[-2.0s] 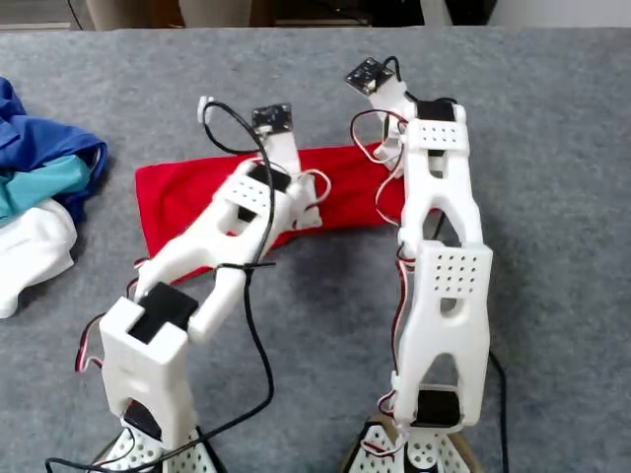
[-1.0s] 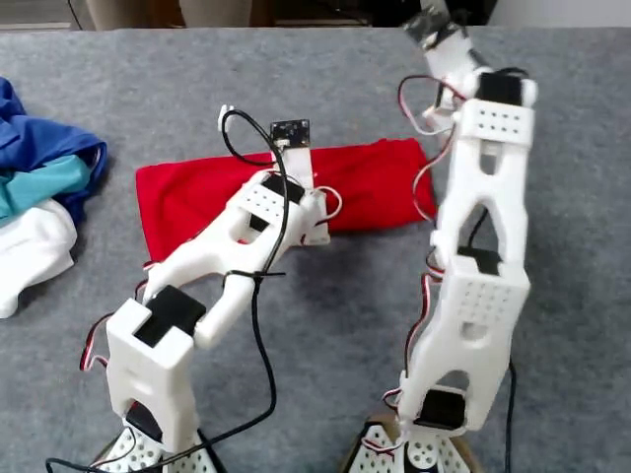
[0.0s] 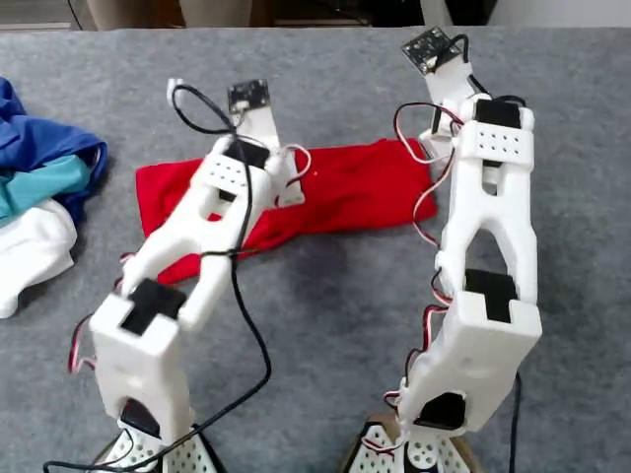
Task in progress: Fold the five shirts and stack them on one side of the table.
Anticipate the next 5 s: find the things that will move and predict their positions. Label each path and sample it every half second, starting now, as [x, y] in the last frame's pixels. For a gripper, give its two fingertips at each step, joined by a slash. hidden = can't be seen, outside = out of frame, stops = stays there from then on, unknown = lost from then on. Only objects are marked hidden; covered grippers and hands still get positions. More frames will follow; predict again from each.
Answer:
left gripper: [281, 202]/[284, 210] [283, 223]/[286, 231] [222, 193]/[226, 200] [171, 178]/[175, 185] [140, 185]/[146, 191] [136, 199]/[149, 201] [131, 213]/[152, 212] [118, 223]/[158, 215] [120, 236]/[164, 231] [130, 221]/[176, 211] [126, 235]/[170, 227]
right gripper: [439, 172]/[434, 177] [439, 172]/[434, 177] [430, 179]/[425, 184] [417, 187]/[412, 192] [406, 195]/[401, 200] [414, 192]/[409, 197] [422, 190]/[417, 195] stops

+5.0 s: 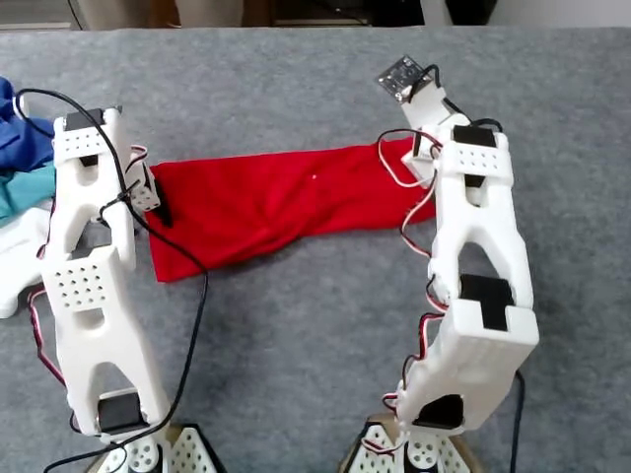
red shirt: [279, 202] [280, 202] [289, 200] [314, 193] [339, 185] [355, 185] [365, 185] stops
left gripper: [126, 235]/[170, 227] [161, 226]/[172, 224] [169, 221]/[175, 220] [240, 193]/[245, 197] [312, 166]/[314, 173] [368, 161]/[370, 169] [383, 152]/[387, 161] [339, 138]/[345, 149] [294, 123]/[303, 138] [265, 127]/[275, 140] [253, 128]/[263, 141]
right gripper: [423, 190]/[418, 195] [423, 190]/[418, 195] [423, 190]/[418, 195] [506, 182]/[500, 186] [590, 174]/[582, 177] [593, 173]/[585, 176] [575, 169]/[567, 172] [524, 162]/[516, 166] [473, 156]/[465, 160] [416, 160]/[406, 167] [395, 171]/[386, 177]

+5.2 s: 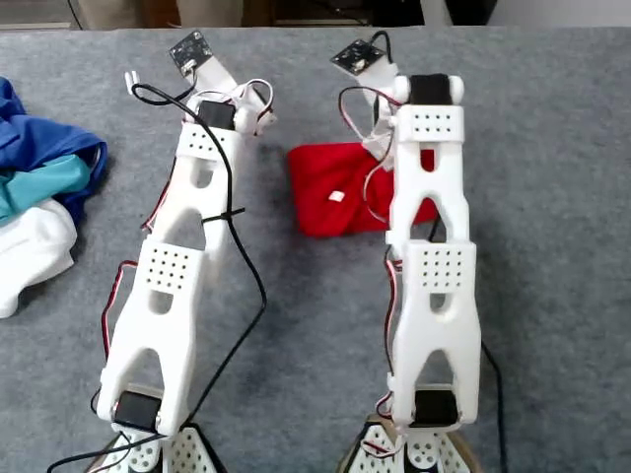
red shirt: [366, 186] [368, 187] [370, 190] [370, 191] [369, 193] [369, 198] [376, 209] stops
right gripper: [397, 177]/[389, 182] [418, 191]/[412, 195] [421, 205]/[415, 208] [404, 197]/[395, 201] [396, 205]/[387, 208] [394, 214]/[387, 216] [422, 212]/[415, 214] [439, 174]/[428, 179] [438, 184]/[424, 190] [437, 191]/[425, 197] [435, 191]/[426, 196]

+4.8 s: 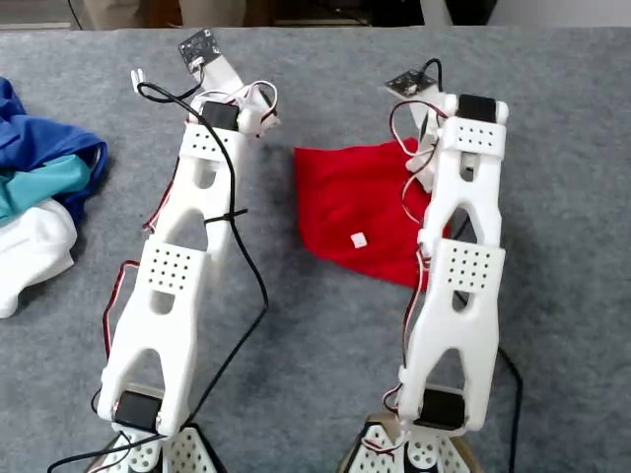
red shirt: [376, 209] [374, 205] [372, 202] [372, 185] stops
left gripper: [257, 130]/[267, 143] [257, 130]/[267, 143] [257, 130]/[267, 143] [257, 130]/[267, 143] [278, 137]/[286, 150] [305, 146]/[311, 159] [304, 152]/[310, 164] [304, 157]/[309, 170] stops
right gripper: [437, 194]/[427, 200] [433, 185]/[425, 191] [429, 176]/[422, 181] [428, 152]/[422, 156] [431, 148]/[422, 155] [435, 151]/[422, 160] [424, 171]/[411, 178] [412, 192]/[400, 197] [416, 212]/[407, 215] [420, 203]/[409, 206] [413, 200]/[402, 204]

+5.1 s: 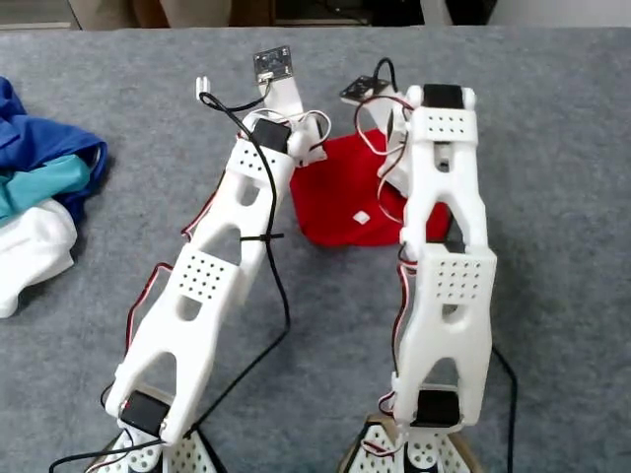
left gripper: [301, 157]/[306, 169] [301, 157]/[306, 169] [301, 157]/[306, 169] [301, 157]/[306, 169] [301, 157]/[306, 169] [300, 156]/[305, 169] [297, 153]/[302, 165] [293, 148]/[298, 161] [289, 144]/[295, 157] [295, 153]/[300, 166] [286, 149]/[292, 161]
right gripper: [410, 203]/[400, 207] [429, 219]/[421, 221] [417, 185]/[405, 190] [409, 201]/[401, 204] [422, 221]/[415, 223] [430, 229]/[422, 231] [432, 195]/[421, 200] [430, 168]/[419, 174] [419, 165]/[410, 170] [432, 160]/[419, 164] [452, 197]/[440, 198]

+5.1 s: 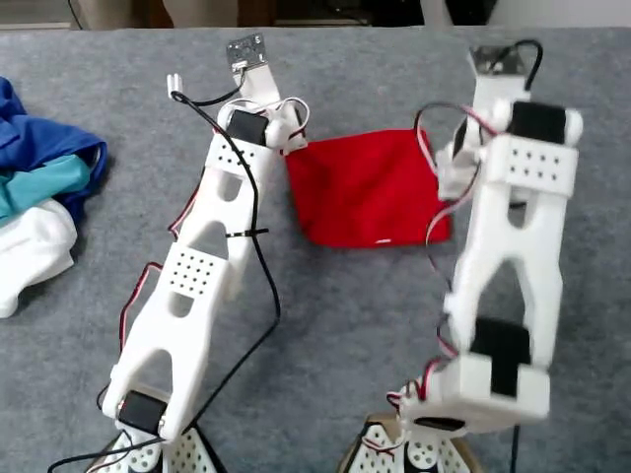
red shirt: [369, 189] [369, 189] [369, 189] [369, 189] [368, 188] [367, 187] [370, 179] [457, 188] [529, 259] [592, 345] [629, 396]
right gripper: [456, 205]/[444, 205] [449, 244]/[435, 242] [438, 219]/[416, 197] [431, 213]/[405, 180] [426, 205]/[404, 178] [416, 189]/[405, 176] [419, 182]/[412, 175] [505, 188]/[500, 182] outside outside outside

